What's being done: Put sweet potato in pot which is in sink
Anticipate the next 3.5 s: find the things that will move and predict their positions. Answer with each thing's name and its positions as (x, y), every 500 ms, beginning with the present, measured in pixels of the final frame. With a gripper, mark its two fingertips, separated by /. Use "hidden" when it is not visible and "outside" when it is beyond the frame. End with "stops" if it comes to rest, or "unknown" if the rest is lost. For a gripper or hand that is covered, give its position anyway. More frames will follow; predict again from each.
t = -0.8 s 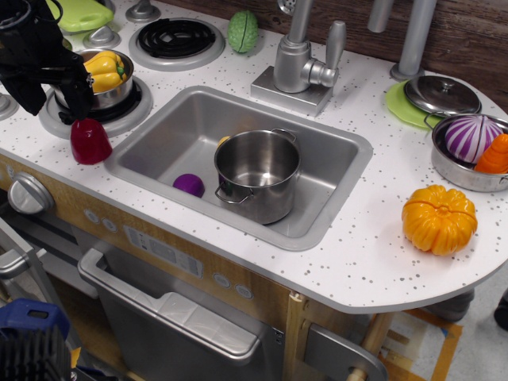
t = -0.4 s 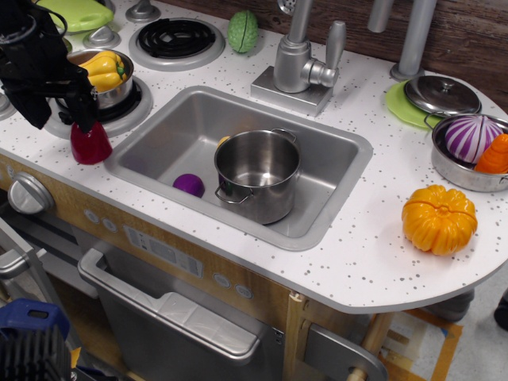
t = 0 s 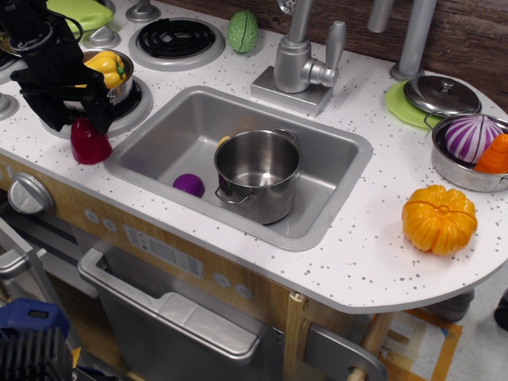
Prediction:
dark red toy sweet potato: (90, 142) (92, 143) (94, 143) (117, 119) (138, 113) (191, 117) (230, 134) (247, 156)
black robot gripper: (58, 130)/(102, 133) (66, 139)/(105, 141) (71, 144)/(106, 145) (97, 121)/(133, 124) (118, 117)/(156, 117) (170, 119)/(208, 121) (208, 135)/(247, 137) (221, 144)/(265, 147)

